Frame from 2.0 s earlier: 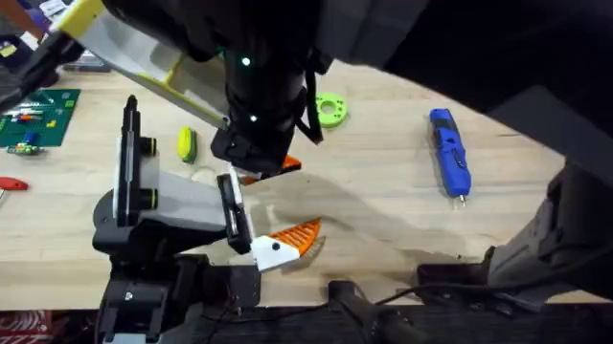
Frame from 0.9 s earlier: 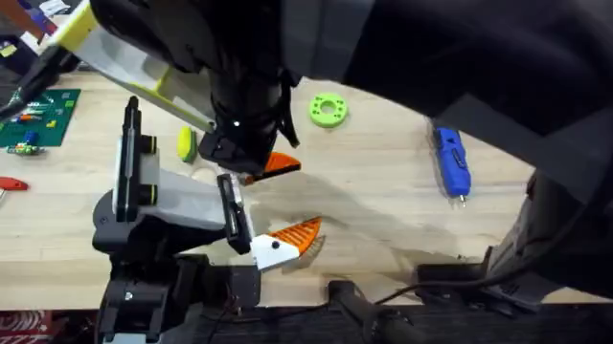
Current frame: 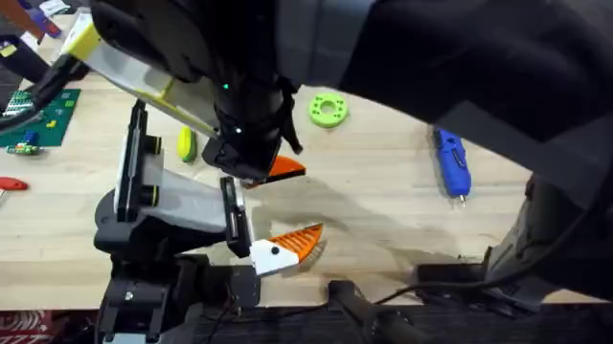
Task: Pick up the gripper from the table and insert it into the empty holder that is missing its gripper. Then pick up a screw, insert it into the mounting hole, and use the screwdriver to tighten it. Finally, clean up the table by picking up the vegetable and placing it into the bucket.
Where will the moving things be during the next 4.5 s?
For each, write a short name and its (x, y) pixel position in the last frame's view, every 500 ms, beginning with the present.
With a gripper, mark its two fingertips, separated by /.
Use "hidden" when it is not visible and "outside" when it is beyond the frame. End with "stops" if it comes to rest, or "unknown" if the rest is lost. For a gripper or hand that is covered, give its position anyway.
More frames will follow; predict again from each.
right gripper: (243, 183)/(250, 185) (244, 185)/(251, 188) (245, 183)/(252, 185) (249, 165)/(256, 168) (247, 169)/(254, 171) (246, 172)/(253, 175) (245, 175)/(251, 178) (244, 178)/(251, 181) stops

